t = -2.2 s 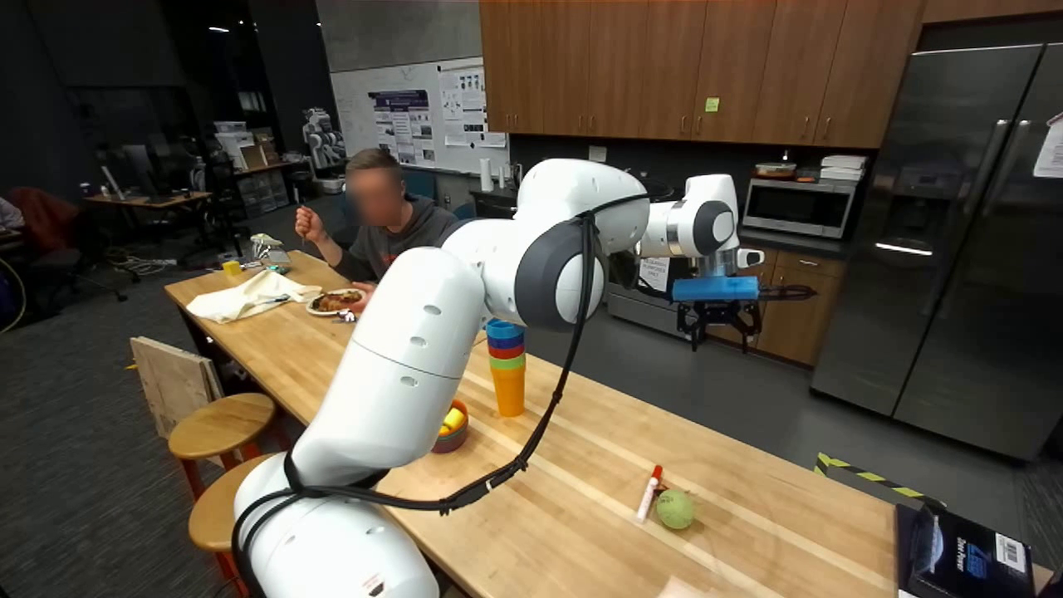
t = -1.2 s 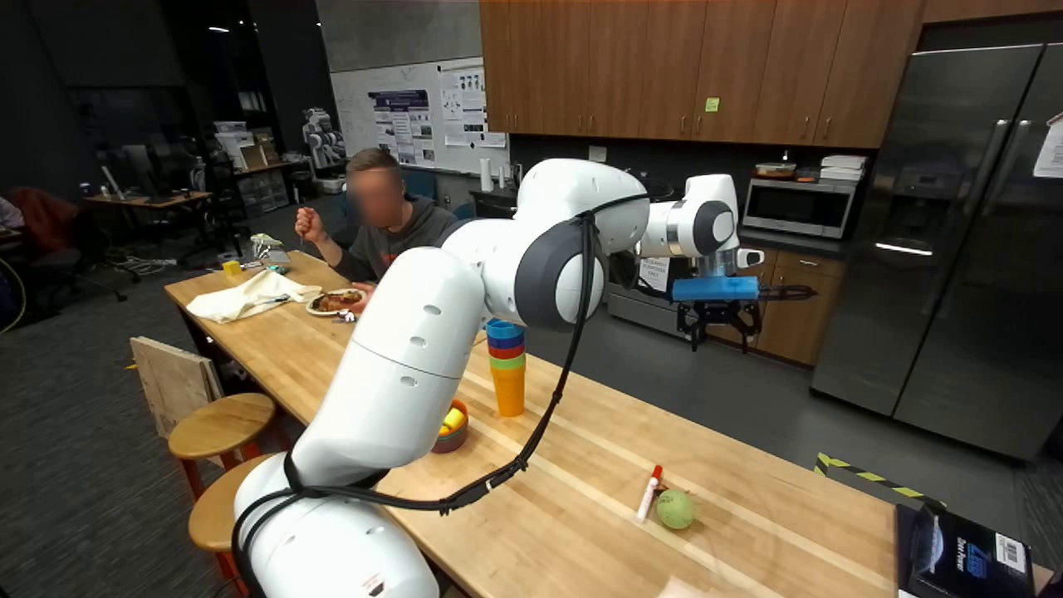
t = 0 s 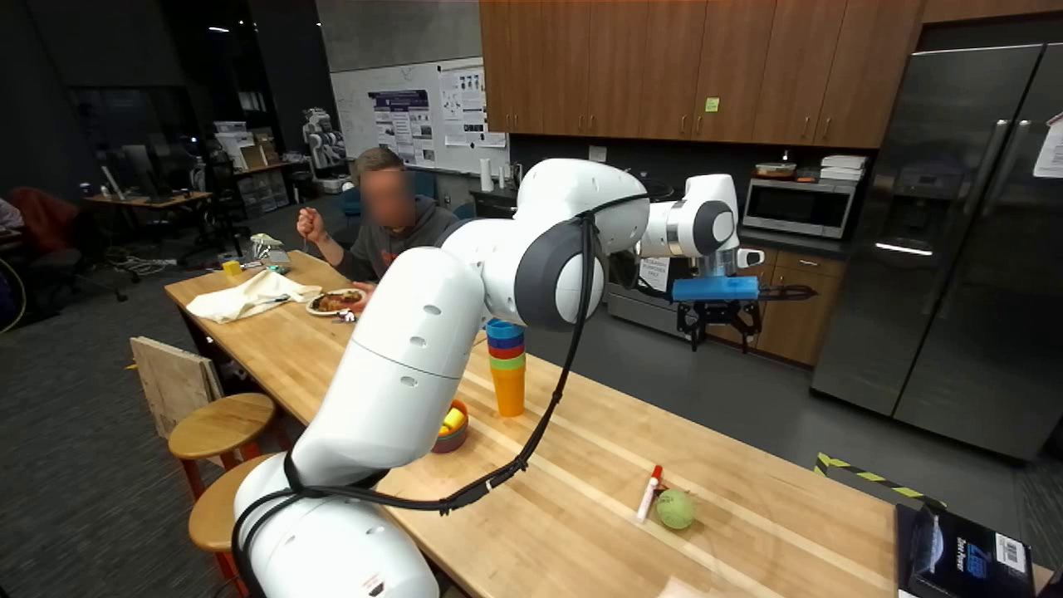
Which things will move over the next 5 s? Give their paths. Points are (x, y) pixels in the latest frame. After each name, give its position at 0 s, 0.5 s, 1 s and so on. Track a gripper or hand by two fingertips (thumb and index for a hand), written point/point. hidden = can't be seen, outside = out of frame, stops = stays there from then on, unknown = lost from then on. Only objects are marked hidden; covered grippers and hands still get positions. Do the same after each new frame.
metal fork: (306, 233) (306, 233) (306, 233) (306, 233) (306, 233) (306, 233) (306, 233) (306, 233) (306, 233) (306, 233) (324, 259)
human hand on the left: (306, 209)/(301, 214) (306, 209)/(301, 214) (306, 209)/(301, 214) (306, 209)/(301, 214) (306, 209)/(301, 214) (306, 210)/(301, 215) (306, 211)/(301, 215) (306, 210)/(301, 215) (306, 209)/(301, 214) (305, 209)/(301, 215) (316, 241)/(311, 249)

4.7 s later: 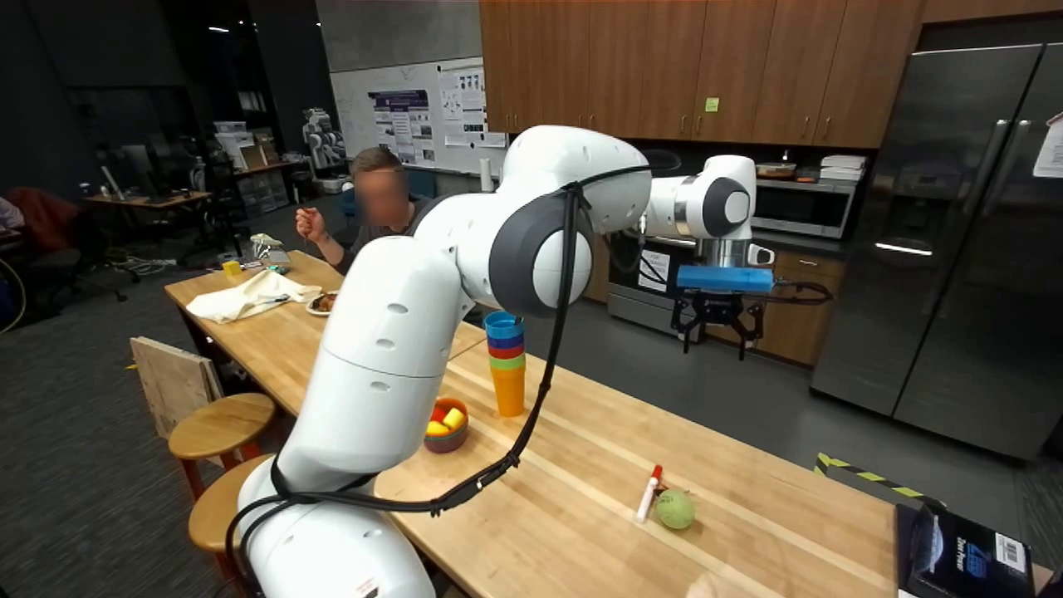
metal fork: (307, 233) (330, 269) hidden hidden hidden hidden hidden hidden hidden (311, 267) (296, 257)
human hand on the left: (304, 209)/(301, 216) (320, 254)/(316, 263) (316, 254)/(317, 264) outside outside outside outside outside (306, 244)/(301, 251) (302, 252)/(297, 260) (289, 250)/(281, 254)
gripper: (739, 358)/(688, 352) (739, 361)/(689, 356) (773, 390)/(717, 385) (762, 439)/(702, 431) (746, 456)/(686, 447) (744, 457)/(685, 448) (724, 476)/(668, 460) (744, 501)/(686, 482) (743, 509)/(695, 491) (751, 513)/(734, 506) (751, 521)/(750, 521)

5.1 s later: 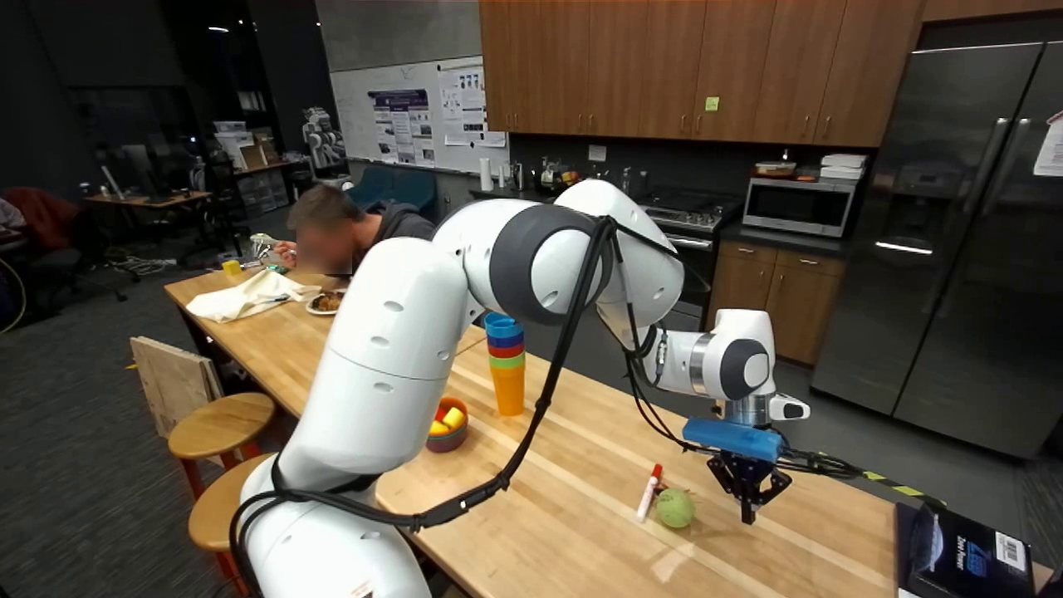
green tennis ball: (676, 510) (676, 510) (676, 510) (676, 510) (676, 510) (674, 510) (670, 513) (667, 515) (663, 518) (656, 524) (646, 525)
metal fork: (294, 256) (300, 250) (309, 239) (317, 236) (317, 236) (317, 236) (317, 236) (317, 236) (317, 236) hidden hidden
human hand on the left: (287, 249)/(279, 252) (292, 238)/(284, 243) (300, 226)/(291, 229) (306, 221)/(297, 224) (305, 221)/(297, 224) (304, 219)/(296, 224) (307, 219)/(298, 224) (309, 218)/(301, 223) (309, 218)/(301, 223) outside outside
gripper: (750, 521)/(749, 521) (741, 515)/(740, 515) (726, 499)/(725, 499) (710, 491)/(709, 491) (695, 491)/(695, 491) (687, 495)/(687, 495) (685, 493)/(684, 493) (682, 495)/(682, 494) (675, 495)/(675, 495) (665, 505)/(664, 505) (653, 520)/(653, 520)

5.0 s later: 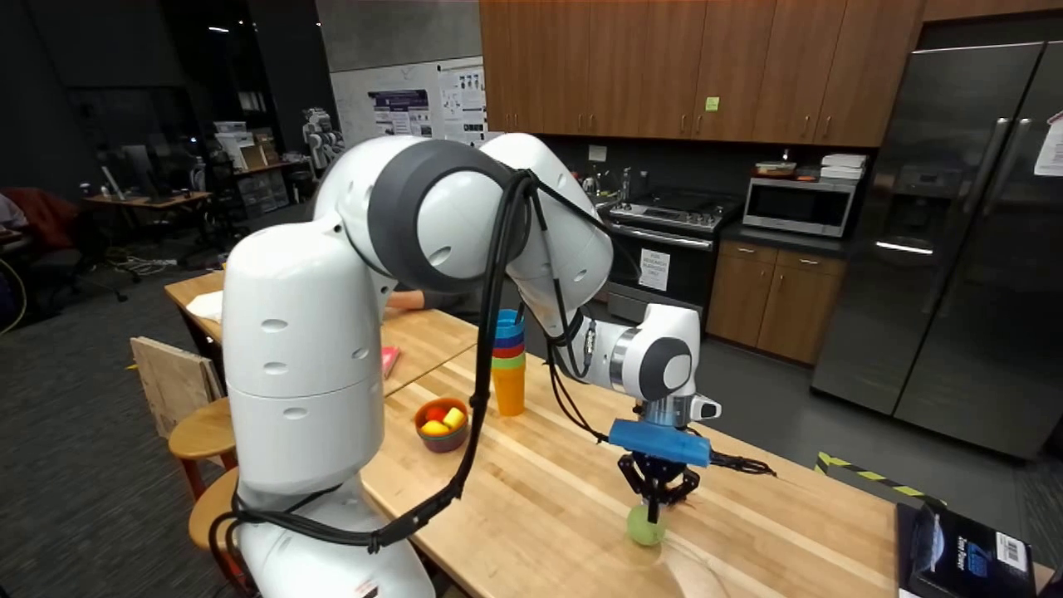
green tennis ball: (646, 525) (646, 525) (646, 525) (646, 525) (642, 529) (633, 538) (622, 546) (606, 550) (589, 539) (575, 532) (564, 532)
gripper: (653, 520)/(653, 520) (666, 500)/(666, 500) (678, 493)/(678, 493) (665, 511)/(665, 511) (661, 505)/(661, 504) (652, 513)/(651, 513) (655, 523)/(654, 523) (704, 572)/(704, 571) outside (650, 590)/(650, 590) (624, 557)/(623, 556)

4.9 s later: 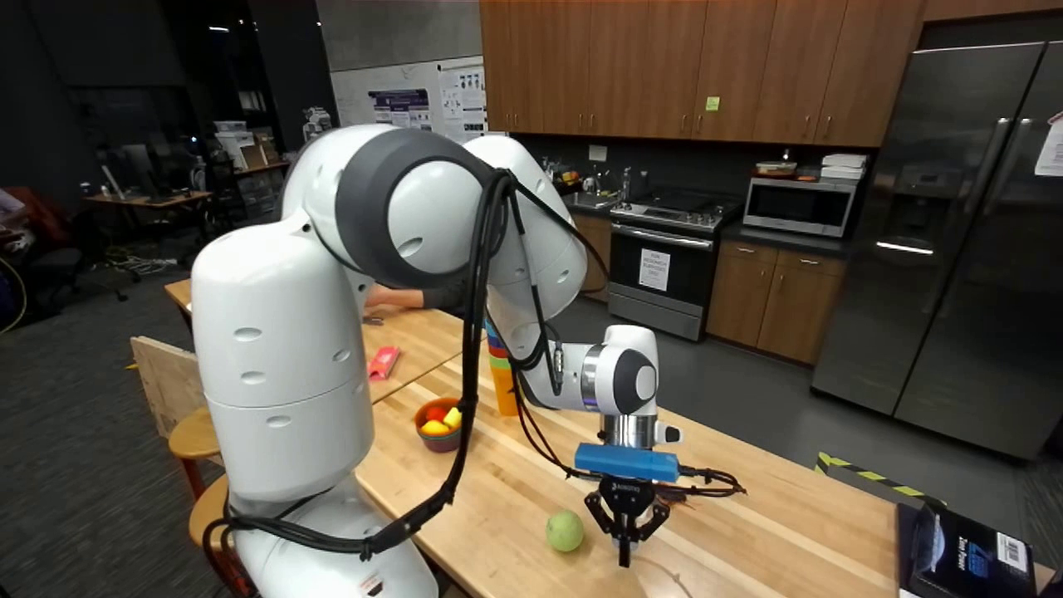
green tennis ball: (565, 532) (563, 532) (563, 532) (563, 532) (563, 532) (563, 532) (563, 532) (562, 531) (556, 529) (547, 523) (538, 518)
gripper: (626, 564)/(625, 564) (620, 542)/(619, 542) (611, 525)/(610, 525) (629, 536)/(628, 536) (632, 555)/(632, 555) (617, 563)/(617, 563) (599, 570)/(599, 569) (590, 553)/(590, 553) (580, 536)/(579, 536) (569, 527)/(569, 527) (550, 507)/(550, 507)

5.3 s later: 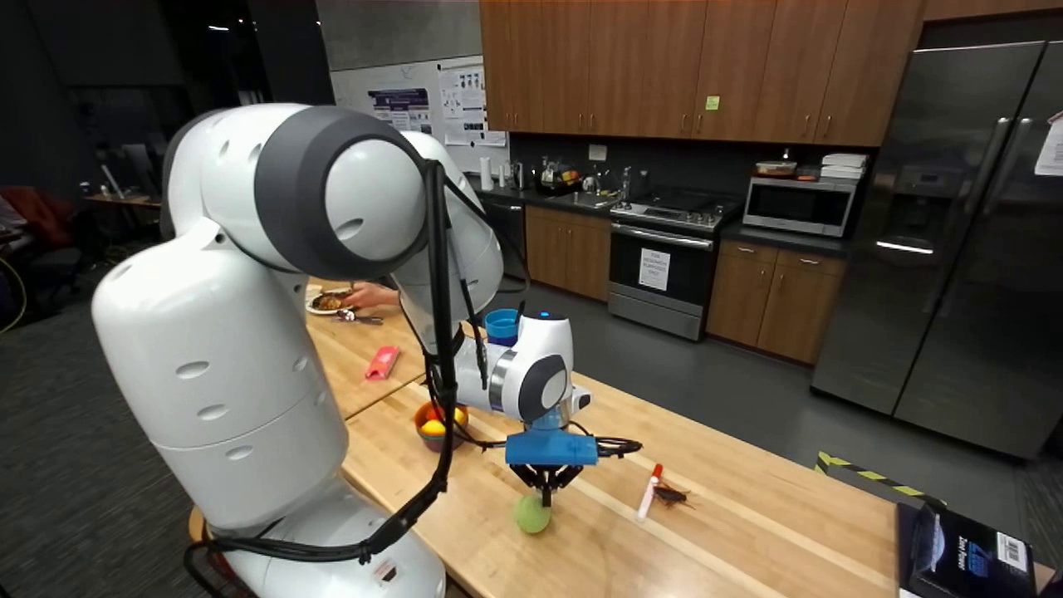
gripper: (548, 504)/(546, 504) (564, 487)/(542, 487) (580, 446)/(535, 452) (568, 449)/(523, 465) (567, 450)/(523, 467) (567, 451)/(523, 468) (574, 462)/(527, 474) (594, 480)/(541, 477) (575, 488)/(522, 483) (572, 489)/(519, 485) (554, 483)/(503, 481)

